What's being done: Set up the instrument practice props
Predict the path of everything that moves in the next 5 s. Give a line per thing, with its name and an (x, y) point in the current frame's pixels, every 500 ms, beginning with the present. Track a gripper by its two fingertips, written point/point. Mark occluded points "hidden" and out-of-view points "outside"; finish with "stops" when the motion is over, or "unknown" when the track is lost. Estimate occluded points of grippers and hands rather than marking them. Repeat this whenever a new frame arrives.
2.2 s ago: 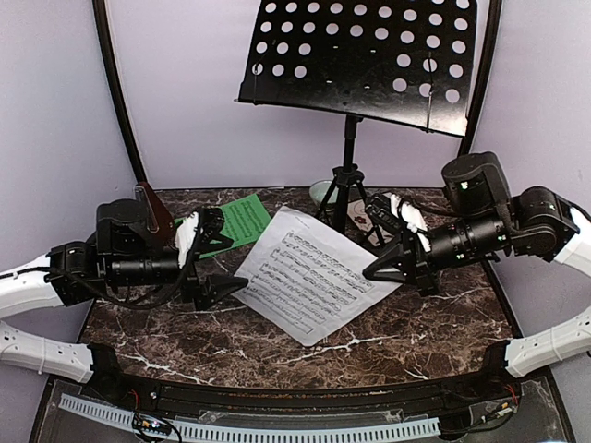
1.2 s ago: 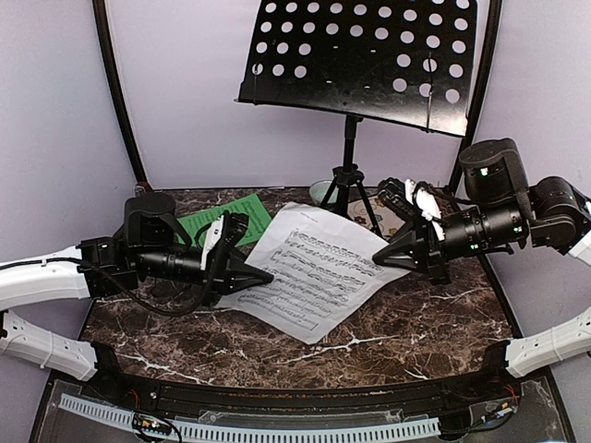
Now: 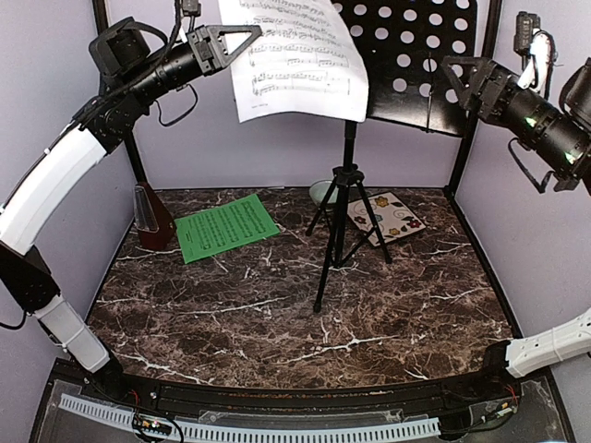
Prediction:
white sheet music: (295, 51) (306, 29) (315, 28) (327, 28) (349, 32) (377, 47) (387, 52) (396, 54) (404, 55) (405, 54) (411, 57)
robot's left gripper: (258, 31)/(258, 31) (267, 22)/(267, 21) (275, 20)/(275, 20) (290, 20)/(290, 20) (309, 21)/(309, 21) (336, 28)/(337, 28) (355, 38)/(358, 42) (361, 37)/(362, 38) (368, 42)/(368, 43) (369, 39)/(369, 39) (373, 42)/(377, 47)
robot's right gripper: (444, 60)/(471, 71) (428, 61)/(452, 76) (419, 65)/(433, 76) (432, 69)/(434, 70) (421, 66)/(422, 66) (413, 66)/(414, 66) stops

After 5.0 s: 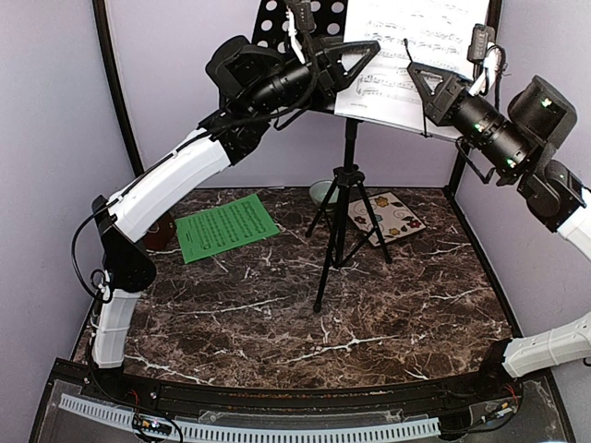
white sheet music: (411, 57) (412, 58) (412, 58) (412, 58) (414, 57) (417, 57) (416, 57) (416, 57) (416, 57) (412, 55) (398, 50)
black music stand: (353, 115) (355, 115) (355, 115) (355, 115) (354, 115) (354, 115) (354, 115) (354, 115) (353, 115) (350, 114) (338, 113)
robot's left gripper: (372, 41)/(378, 48) (371, 40)/(380, 51) (364, 41)/(381, 58) (329, 48)/(348, 66) (272, 95)/(282, 122) (276, 189)/(288, 214) (295, 199)/(307, 222) (311, 205)/(318, 223) (317, 211)/(321, 221) (312, 215)/(314, 219) (296, 216)/(299, 220)
robot's right gripper: (409, 66)/(410, 67) (412, 68)/(417, 70) (405, 74)/(419, 78) (414, 66)/(439, 73) (409, 110)/(427, 95) (358, 241)/(372, 220) (367, 234)/(390, 224) (384, 252)/(403, 247) (373, 239)/(391, 232) (372, 237)/(385, 231) (363, 230)/(371, 225)

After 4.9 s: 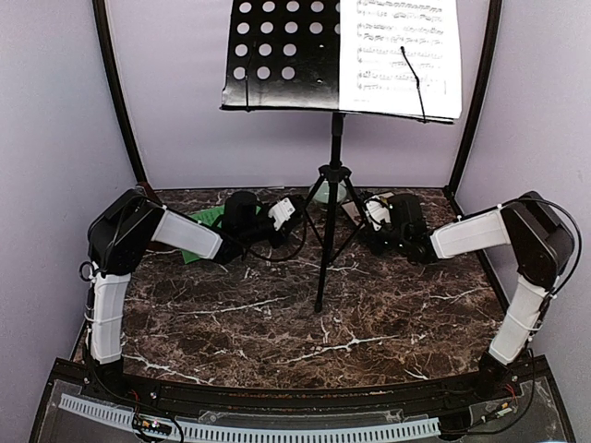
white sheet music: (399, 50) (393, 48) (388, 47) (383, 47) stops
black music stand: (339, 113) (332, 112) (328, 112) (324, 112) stops
robot's left gripper: (297, 216)/(299, 220) (290, 218)/(293, 222) (281, 217)/(285, 224) (239, 202)/(257, 215) (195, 229)/(215, 229) (190, 246)/(209, 244) (207, 280)/(227, 277) (193, 219)/(214, 213) (182, 231)/(202, 228) (171, 230)/(191, 228) (166, 216)/(185, 214)
robot's right gripper: (363, 230)/(372, 225) (358, 227)/(365, 222) (350, 226)/(358, 220) (349, 223)/(367, 211) (354, 203)/(376, 193) (358, 203)/(381, 194) stops

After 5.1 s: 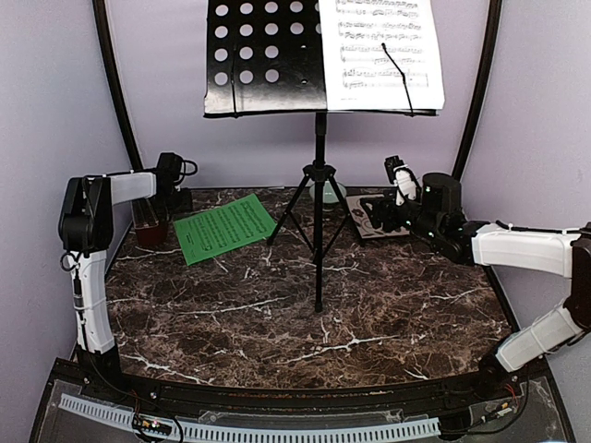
green sheet music: (224, 229) (224, 229) (229, 238) (238, 258) (243, 269) (243, 268) (246, 267) (236, 263) stops
robot's left gripper: (171, 211)/(189, 208) (190, 205)/(208, 203) (195, 224)/(214, 222) (205, 282)/(226, 281) (183, 241)/(204, 231) (190, 232)/(210, 224) (188, 250)/(201, 238) (205, 240)/(208, 235) (198, 242)/(205, 234) (188, 229)/(198, 221) (195, 231)/(204, 224)
robot's right gripper: (361, 202)/(383, 193) (359, 204)/(381, 195) (362, 199)/(384, 190) (365, 198)/(388, 189) (354, 204)/(376, 196) (325, 238)/(344, 226) (314, 251)/(333, 238) (314, 246)/(333, 233) (314, 245)/(334, 232) (315, 243)/(335, 230) (316, 240)/(336, 227)

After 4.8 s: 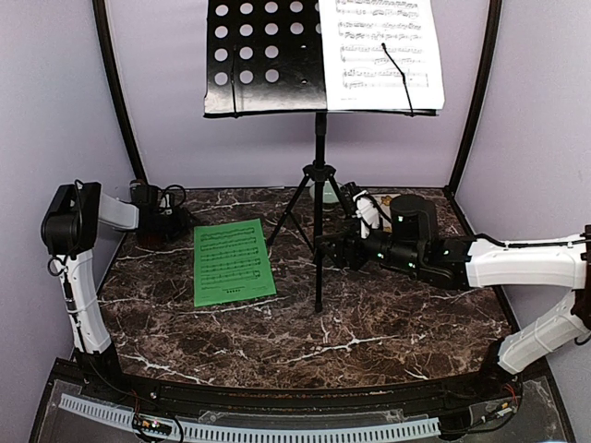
green sheet music: (233, 262) (234, 262) (237, 265) (218, 245) (234, 248) (258, 265) (262, 255) (318, 174) (308, 175) (289, 196) (279, 226)
robot's left gripper: (190, 231)/(200, 223) (199, 230)/(205, 225) (205, 225)/(205, 225) (203, 185)/(204, 185) (230, 206)/(230, 206) (256, 218)/(255, 219) (240, 190)/(245, 217) (222, 191)/(228, 215) (222, 178)/(223, 189) (206, 170)/(206, 171) (230, 207)/(230, 208)
robot's right gripper: (316, 240)/(336, 227) (317, 242)/(337, 228) (318, 240)/(338, 225) (316, 223)/(339, 200) (304, 223)/(325, 180) (270, 247)/(279, 205) (288, 224)/(288, 223) (370, 147)/(371, 147) (372, 152)/(372, 152) (352, 211)/(373, 184) (337, 225)/(362, 190)

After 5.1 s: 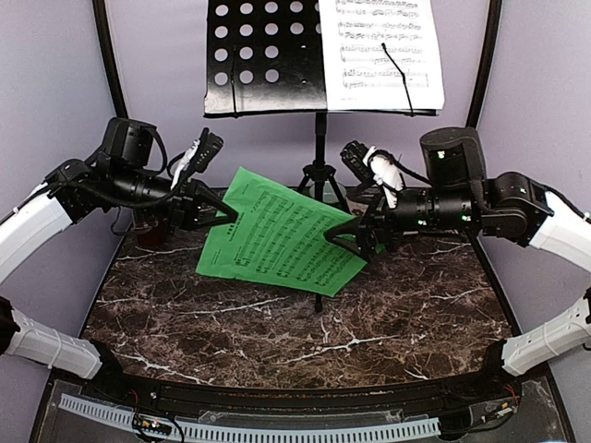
green sheet music: (284, 235) (290, 257) (302, 266) (307, 228) (324, 75) (321, 42) (314, 31) (306, 33) stops
robot's left gripper: (236, 216)/(236, 216) (256, 247)/(256, 248) (256, 248)/(256, 249) (227, 185)/(234, 211) (197, 105)/(211, 116) (211, 73)/(225, 74) (219, 61)/(229, 59) (231, 64)/(238, 62) (236, 65)/(243, 61) (242, 60)/(242, 59) (230, 63)/(234, 60)
robot's right gripper: (326, 234)/(350, 196) (301, 262)/(315, 223) (309, 256)/(310, 252) (320, 203)/(320, 202) (364, 41)/(365, 41) (365, 3)/(365, 3) outside (342, 0)/(342, 0) (340, 2)/(340, 2) (338, 7)/(338, 7) (343, 4)/(343, 3)

